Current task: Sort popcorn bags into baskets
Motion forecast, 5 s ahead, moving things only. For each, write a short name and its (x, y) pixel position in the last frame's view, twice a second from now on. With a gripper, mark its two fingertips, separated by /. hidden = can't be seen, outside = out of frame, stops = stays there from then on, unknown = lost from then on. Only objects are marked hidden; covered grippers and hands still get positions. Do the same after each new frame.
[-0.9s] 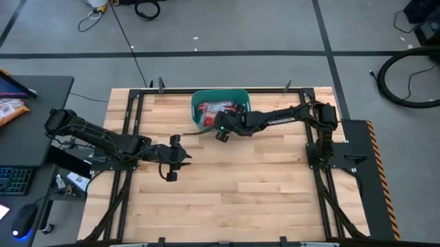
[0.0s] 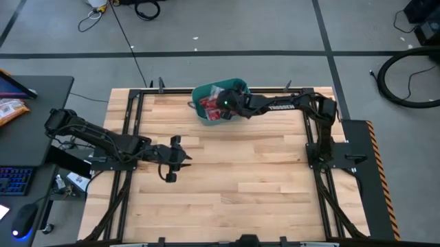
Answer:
robot's left gripper: (191, 160)/(191, 165) (191, 164)/(190, 169) (190, 165)/(189, 170) (186, 158)/(185, 164) (172, 153)/(171, 159) (165, 148)/(164, 154) (169, 151)/(168, 157) (168, 159)/(166, 164) (169, 158)/(167, 164) (154, 178)/(149, 183) (155, 178)/(150, 183)
robot's right gripper: (225, 98)/(227, 93) (225, 91)/(227, 85) (224, 87)/(226, 82) (231, 117)/(233, 111) (244, 135)/(247, 130) (253, 137)/(255, 132) (261, 137)/(263, 133) (264, 126)/(267, 122) stops

